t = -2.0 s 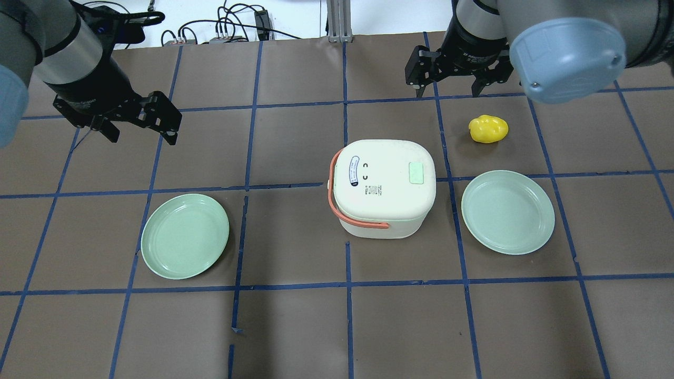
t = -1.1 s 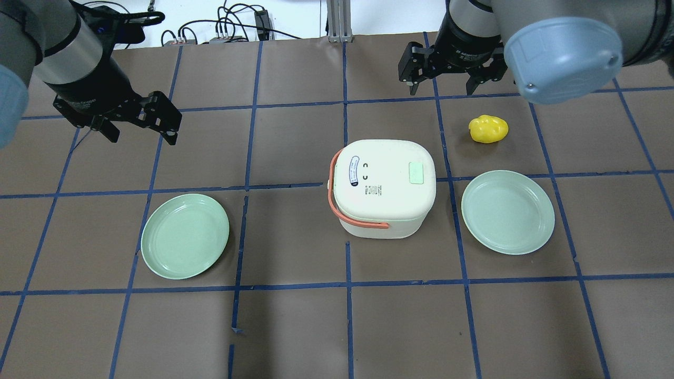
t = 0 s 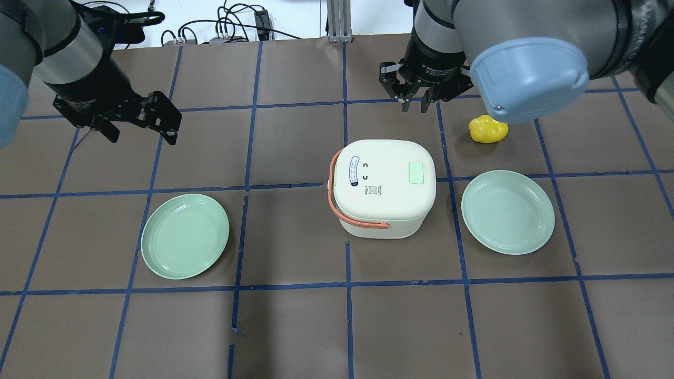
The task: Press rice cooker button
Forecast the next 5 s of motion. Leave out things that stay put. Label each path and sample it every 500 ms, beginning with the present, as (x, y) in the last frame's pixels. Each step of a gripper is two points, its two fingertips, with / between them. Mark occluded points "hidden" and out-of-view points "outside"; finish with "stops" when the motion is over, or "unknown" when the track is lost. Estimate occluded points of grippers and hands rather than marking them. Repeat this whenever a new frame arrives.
robot's right gripper: (403, 106)/(424, 108) (408, 120)/(415, 121) (410, 125)/(412, 125) (408, 127)/(410, 127) (406, 136)/(408, 136) (413, 147)/(415, 147) (415, 157)/(418, 157) (415, 162)/(418, 163) stops

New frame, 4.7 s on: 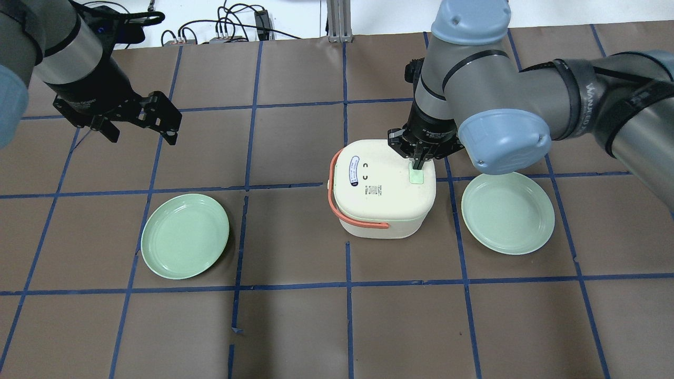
robot's right gripper: (415, 164)/(418, 165) (415, 165)/(418, 165) (415, 166)/(419, 166) (415, 166)/(419, 166) (414, 167)/(418, 167) (414, 168)/(418, 168) (415, 172)/(419, 173) (414, 150)/(423, 151) (415, 99)/(454, 102) (450, 76)/(500, 77) (456, 71)/(509, 73)

